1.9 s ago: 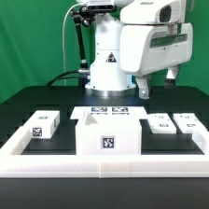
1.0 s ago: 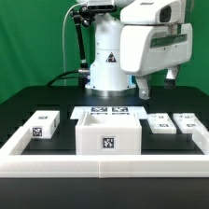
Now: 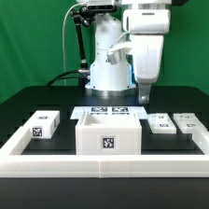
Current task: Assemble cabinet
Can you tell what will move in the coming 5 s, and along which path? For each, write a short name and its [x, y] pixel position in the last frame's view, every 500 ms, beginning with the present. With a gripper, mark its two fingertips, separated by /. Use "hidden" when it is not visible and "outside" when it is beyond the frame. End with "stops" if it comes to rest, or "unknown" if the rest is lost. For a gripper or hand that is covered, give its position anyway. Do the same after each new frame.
white cabinet body: [108, 134] [108, 134] [108, 134] [108, 134] [108, 134] [109, 134] [111, 134] [117, 134] [133, 136] [153, 138] [168, 140]
gripper: [144, 100]/[143, 91] [137, 107]/[131, 95] [126, 109]/[121, 98] [122, 118]/[118, 105] [123, 126]/[119, 112] [122, 123]/[120, 115] [121, 119]/[120, 119] [121, 119]/[121, 119] [138, 121]/[138, 120] [163, 124]/[163, 124] [182, 127]/[181, 127]

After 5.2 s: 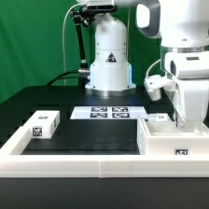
white cabinet door: [189, 123] [189, 123] [189, 123] [189, 123] [189, 123] [189, 123] [189, 123] [189, 123] [189, 123] [190, 123] [190, 118]
gripper: [181, 127]/[181, 127] [183, 131]/[178, 124] [185, 135]/[176, 121] [183, 129]/[174, 115] [184, 110]/[177, 99] [183, 110]/[178, 99] [190, 112]/[184, 100] [192, 122]/[186, 109] [191, 124]/[186, 114] [189, 120]/[188, 118] [189, 117]/[188, 116]

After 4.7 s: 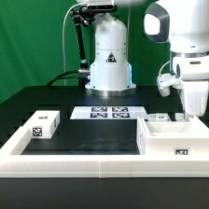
white cabinet door: [190, 123] [189, 115] [183, 111] [178, 109] [178, 110] [178, 111] [176, 111] [176, 110] [177, 111] [178, 112] [179, 114]
gripper: [189, 120]/[188, 118] [188, 111]/[188, 110] [177, 103]/[176, 102] [176, 103]/[175, 102] [177, 105]/[176, 104] [176, 106]/[175, 105] [174, 105]/[173, 104] [173, 105]/[173, 104] [175, 104]/[175, 103] [175, 105]/[175, 104] [177, 108]/[177, 107]

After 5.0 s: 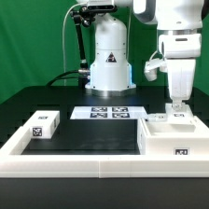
white cabinet door: [179, 114] [181, 118] [183, 121] [188, 126] [190, 126] stops
gripper: [177, 108]/[177, 107] [176, 109]/[176, 108] [180, 115]/[179, 114] [185, 121]/[184, 120] [188, 123]/[187, 122] [188, 123]/[186, 121] [192, 128]/[182, 118] [192, 125]/[181, 114] [182, 102]/[173, 95] [180, 104]/[172, 96] [176, 100]/[171, 94]

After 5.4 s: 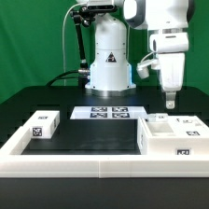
white cabinet door: [162, 123] [162, 123] [162, 123] [162, 123] [162, 122] [161, 110] [156, 107] [153, 109] [153, 111] [154, 113] [154, 114]
gripper: [171, 106]/[167, 99] [168, 117]/[165, 108] [165, 122]/[163, 112] [164, 119]/[163, 116] [164, 119]/[163, 118] [165, 108]/[165, 107] [159, 102]/[159, 101] [156, 104]/[156, 104] [156, 105]/[156, 105] [156, 107]/[156, 107] [157, 108]/[157, 107]

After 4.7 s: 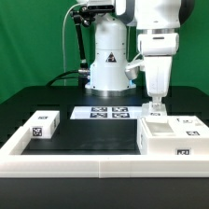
white cabinet door: [154, 113] [154, 114] [154, 115] [156, 118] [160, 124] [162, 126] stops
gripper: [157, 108]/[157, 107] [156, 109]/[156, 108] [156, 109]/[155, 108] [158, 113]/[157, 112] [161, 120]/[160, 119] [164, 123]/[163, 122] [165, 125]/[161, 120] [168, 128]/[159, 117] [168, 128]/[159, 117] [165, 120]/[157, 111] [156, 98]/[156, 92]

